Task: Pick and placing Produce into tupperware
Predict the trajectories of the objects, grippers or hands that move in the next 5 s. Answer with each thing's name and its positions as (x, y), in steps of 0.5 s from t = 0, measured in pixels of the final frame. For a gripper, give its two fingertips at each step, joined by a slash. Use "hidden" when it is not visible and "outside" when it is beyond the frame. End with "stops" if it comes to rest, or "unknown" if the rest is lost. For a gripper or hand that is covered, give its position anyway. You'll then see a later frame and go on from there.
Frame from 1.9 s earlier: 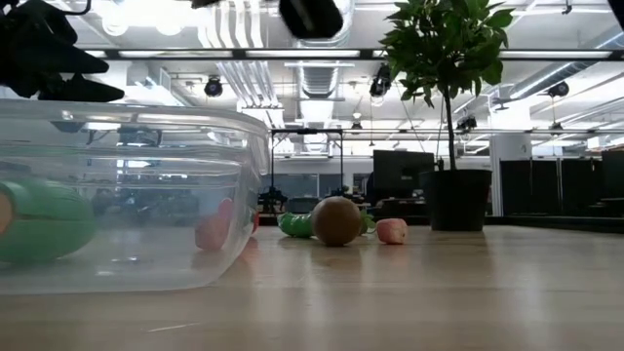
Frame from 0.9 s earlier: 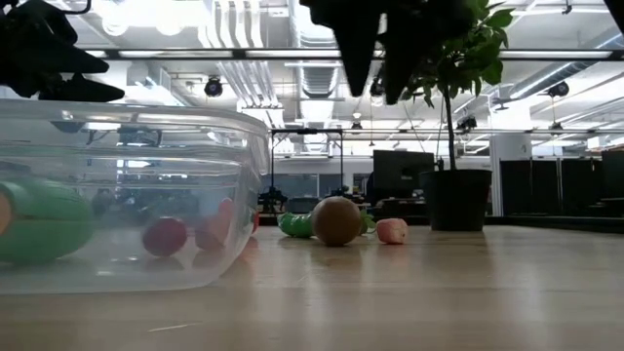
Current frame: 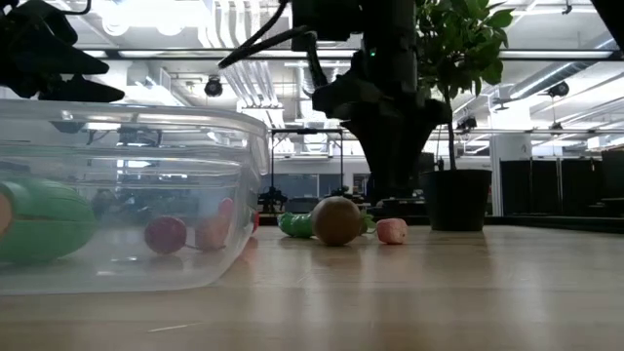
clear plastic container: (122, 195) (122, 195) (122, 195) (122, 195) (122, 195) (122, 195) (122, 195) (122, 195) (122, 195) (122, 195) (135, 195)
dark red toy cherry: (166, 235) (166, 235) (166, 235) (166, 235) (166, 235) (166, 235) (166, 235) (166, 235) (166, 235) (166, 235) (179, 234)
pink toy fruit chunk: (391, 231) (391, 231) (391, 231) (392, 231) (393, 231) (394, 230) (371, 201) (311, 128) (251, 55) (207, 101) (219, 206)
brown toy kiwi: (336, 221) (336, 221) (336, 221) (336, 221) (336, 221) (336, 221) (335, 221) (330, 221) (326, 220) (321, 221) (320, 221)
large green toy vegetable: (31, 219) (31, 219) (31, 219) (31, 219) (31, 219) (31, 219) (31, 219) (31, 219) (31, 219) (31, 219) (51, 219)
robot's right gripper: (382, 190)/(398, 188) (380, 202)/(397, 204) (392, 221)/(416, 222) (382, 230)/(407, 231) (375, 240)/(401, 241) (380, 240)/(399, 241) (362, 201)/(378, 205) (337, 14)/(352, 28) outside (168, 121)/(197, 143) (153, 161)/(212, 192)

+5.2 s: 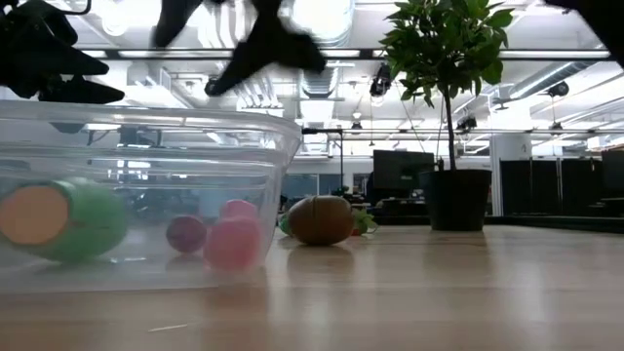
pink toy fruit chunk: (233, 244) (231, 244) (229, 244) (229, 244) (229, 244) (229, 244) (229, 244) (229, 244) (228, 244) (223, 244) (216, 244)
brown toy kiwi: (321, 220) (319, 221) (318, 221) (319, 221) (317, 221) (318, 221) (318, 221) (316, 221) (304, 221) (302, 222) (299, 223)
large green toy vegetable: (63, 218) (58, 219) (52, 220) (52, 220) (52, 220) (52, 220) (52, 220) (52, 220) (50, 220) (45, 220) (39, 220)
robot's right gripper: (165, 55)/(217, 96) (314, 53)/(346, 69) (352, 167)/(372, 164) (325, 178)/(343, 185) (350, 164)/(366, 177) (337, 154)/(353, 166) (333, 168)/(343, 171) (333, 199)/(341, 197) (320, 215)/(333, 213) (283, 195)/(303, 201) (273, 235)/(300, 234)

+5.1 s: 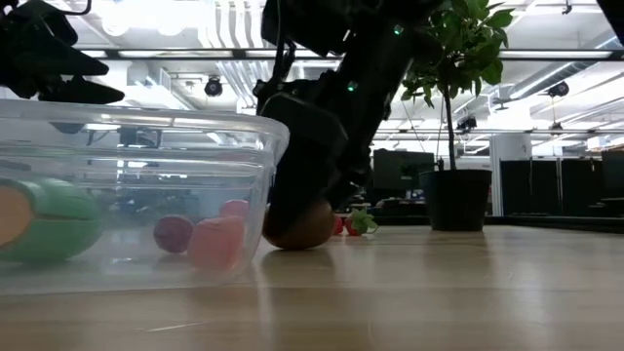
brown toy kiwi: (298, 223) (298, 217) (300, 167) (280, 74) (209, 11) (144, 86) (116, 221) (126, 221) stops
robot's right gripper: (270, 236)/(297, 234) (295, 241)/(311, 237) (300, 223)/(316, 219) (275, 60)/(296, 75) outside/(224, 45) (135, 34)/(183, 85) (291, 71)/(331, 81) (314, 151)/(342, 155) (297, 191)/(327, 193) (298, 216)/(328, 216) (279, 230)/(311, 232)

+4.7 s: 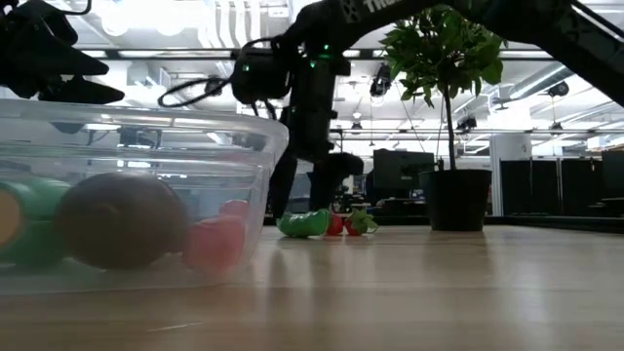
green toy pea pod: (303, 224) (301, 224) (298, 224) (296, 199) (294, 175) (279, 101) (228, 105) (200, 229) stops
robot's right gripper: (279, 219)/(311, 222) (280, 230)/(309, 231) (285, 230)/(304, 230) (280, 218)/(297, 219) (280, 192)/(295, 195) (260, 78)/(271, 101) (188, 59)/(209, 97) (212, 77)/(237, 110) (313, 160)/(331, 163) (363, 212)/(377, 209) (321, 181)/(338, 181)

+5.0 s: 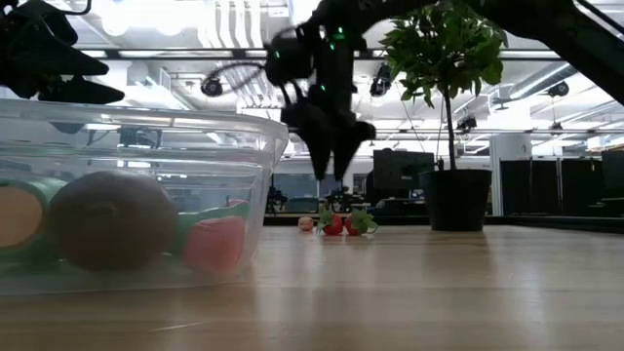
red toy apple: (239, 218) (239, 218) (239, 218) hidden hidden hidden (232, 194) (240, 128) (232, 102) (199, 161) (185, 185)
robot's right gripper: (321, 181)/(338, 181) (248, 145)/(267, 157) (240, 190)/(260, 195) (236, 201)/(252, 201) (232, 221)/(250, 221) (228, 228)/(246, 227) (218, 211)/(238, 213) (276, 109)/(284, 125) (196, 84)/(223, 125) (177, 127)/(218, 151) (306, 146)/(334, 147)

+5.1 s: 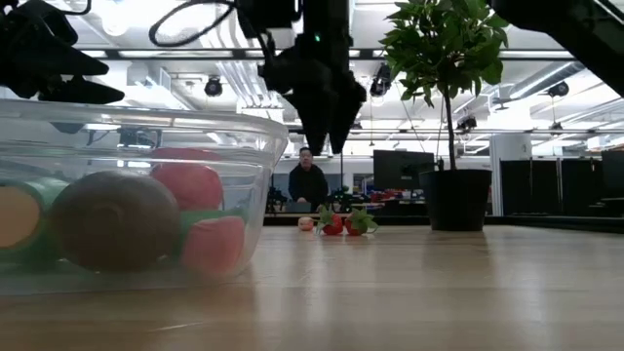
red toy strawberry: (331, 223) (331, 223) (331, 223) (331, 223) (329, 223) (316, 204) (286, 209) (286, 220) (291, 223) stops
robot's right gripper: (318, 156)/(337, 153) (330, 182)/(324, 176) (347, 219)/(336, 209) (341, 234)/(332, 224) (333, 237)/(328, 229) (321, 227)/(320, 222) (277, 108)/(281, 120) (248, 50)/(258, 70) (259, 162)/(288, 169) (295, 196)/(297, 193) (294, 225)/(296, 221)

